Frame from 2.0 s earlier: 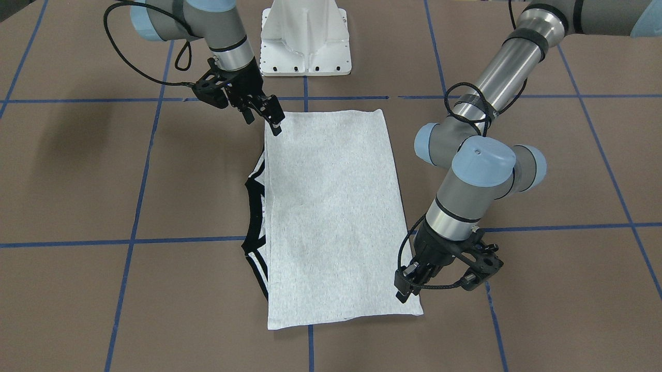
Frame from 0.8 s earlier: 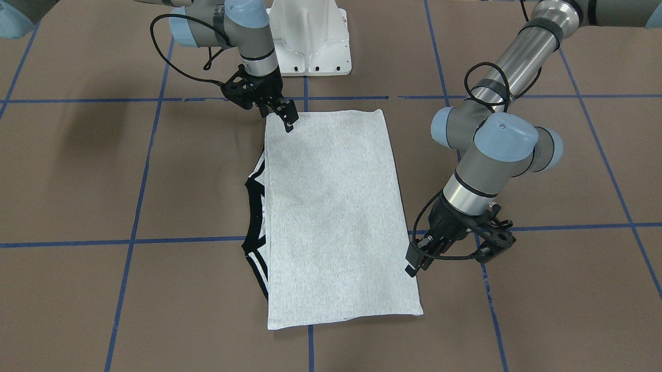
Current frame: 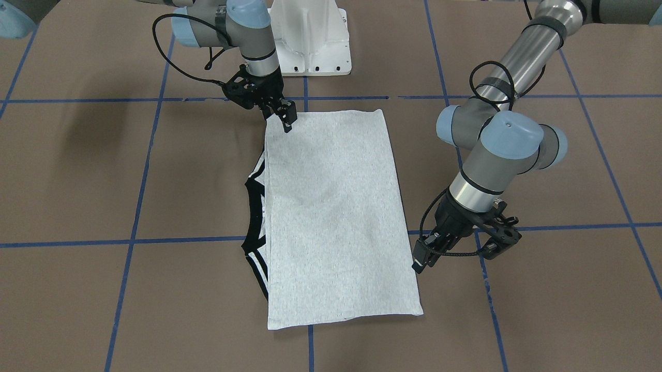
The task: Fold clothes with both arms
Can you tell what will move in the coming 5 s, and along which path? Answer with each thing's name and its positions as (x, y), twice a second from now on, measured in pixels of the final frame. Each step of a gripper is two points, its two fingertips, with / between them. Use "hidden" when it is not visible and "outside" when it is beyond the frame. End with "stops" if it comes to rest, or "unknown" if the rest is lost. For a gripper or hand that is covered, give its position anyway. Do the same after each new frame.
grey shirt with black trim: (331, 221) (331, 221) (331, 221) (330, 216) (328, 212) (327, 207) (327, 206) (326, 205) (326, 205) (324, 202) (320, 198)
robot's left gripper: (427, 265)/(416, 271) (431, 263)/(419, 269) (431, 261)/(420, 266) (416, 215)/(406, 220) (386, 144)/(377, 149) (381, 110)/(371, 116) (380, 105)/(369, 112) (378, 104)/(369, 111) (377, 103)/(369, 109) (372, 105)/(372, 105) (359, 86)/(358, 86)
robot's right gripper: (288, 131)/(269, 120) (286, 132)/(273, 123) (283, 130)/(282, 129) (282, 125)/(281, 124) (281, 115)/(279, 114) (279, 112)/(277, 111) (278, 111)/(277, 110) (279, 110)/(277, 109) (280, 109)/(279, 108) (279, 109)/(278, 108) (264, 105)/(263, 104)

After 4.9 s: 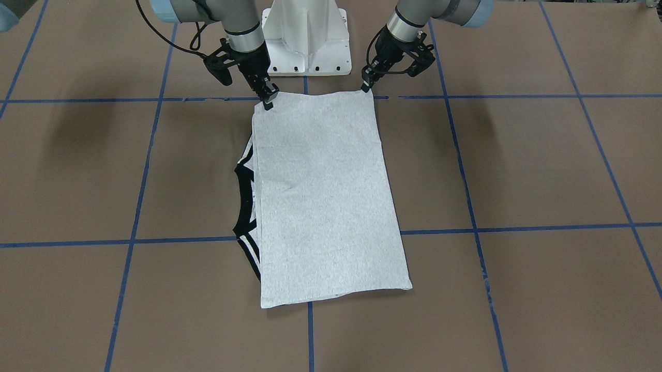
grey shirt with black trim: (322, 200) (314, 188) (306, 176) (299, 164) (298, 175) (298, 187) (298, 200) stops
robot's left gripper: (363, 92)/(363, 92) (350, 71)/(349, 72) (346, 64)/(346, 64) (337, 85)/(337, 85) (356, 144)/(355, 144) (361, 184)/(360, 184) (369, 211)/(368, 212) (407, 249)/(393, 254) (434, 251)/(413, 254) (528, 257)/(499, 252) (657, 240)/(610, 224)
robot's right gripper: (268, 108)/(267, 107) (258, 84)/(256, 83) (254, 64)/(253, 63) (253, 85)/(251, 84) (248, 138)/(247, 136) (255, 183)/(253, 182) (250, 215)/(246, 211) (223, 281)/(200, 263) (155, 298)/(124, 278) (29, 289)/outside outside

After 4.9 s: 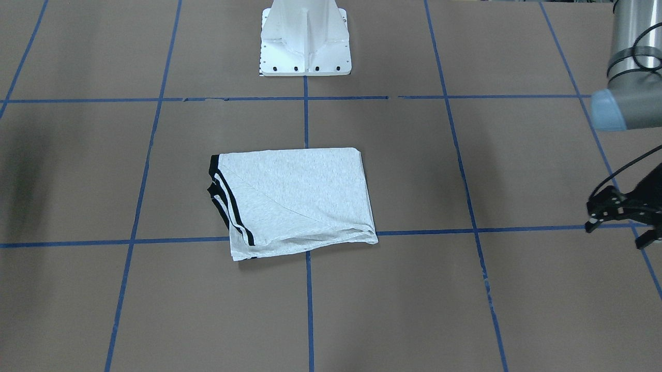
robot's left gripper: (629, 246)/(587, 232) outside outside outside outside outside outside outside outside stops

